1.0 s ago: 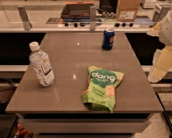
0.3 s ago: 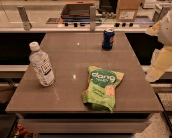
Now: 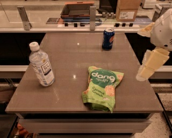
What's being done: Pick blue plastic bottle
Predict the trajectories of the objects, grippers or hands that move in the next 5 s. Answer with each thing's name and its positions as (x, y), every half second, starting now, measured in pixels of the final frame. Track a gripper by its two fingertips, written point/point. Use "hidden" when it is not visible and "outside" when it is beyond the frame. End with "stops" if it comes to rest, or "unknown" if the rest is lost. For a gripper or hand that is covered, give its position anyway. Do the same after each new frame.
robot gripper: (138, 78)/(138, 33) (118, 78)/(121, 35) (99, 79)/(105, 39) (82, 79)/(92, 40) (68, 77)/(79, 39) (60, 76)/(70, 37) (59, 76)/(69, 37) (53, 74)/(66, 39) (48, 74)/(63, 42) (41, 78)/(55, 47) (33, 81)/(46, 54)

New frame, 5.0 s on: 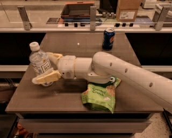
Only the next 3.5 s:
clear plastic bottle with blue label: (42, 65) (41, 66) (39, 67) (41, 66) (43, 65) (51, 55) (58, 45) (59, 36)
green rice chip bag: (101, 89) (100, 90) (98, 91) (99, 91) stops
robot gripper: (33, 81)/(46, 54) (31, 78)/(42, 57) (28, 75)/(38, 60) (30, 74)/(40, 60) (33, 73)/(42, 59) (41, 63)/(50, 49) (49, 54)/(58, 40) (49, 46)/(59, 31)

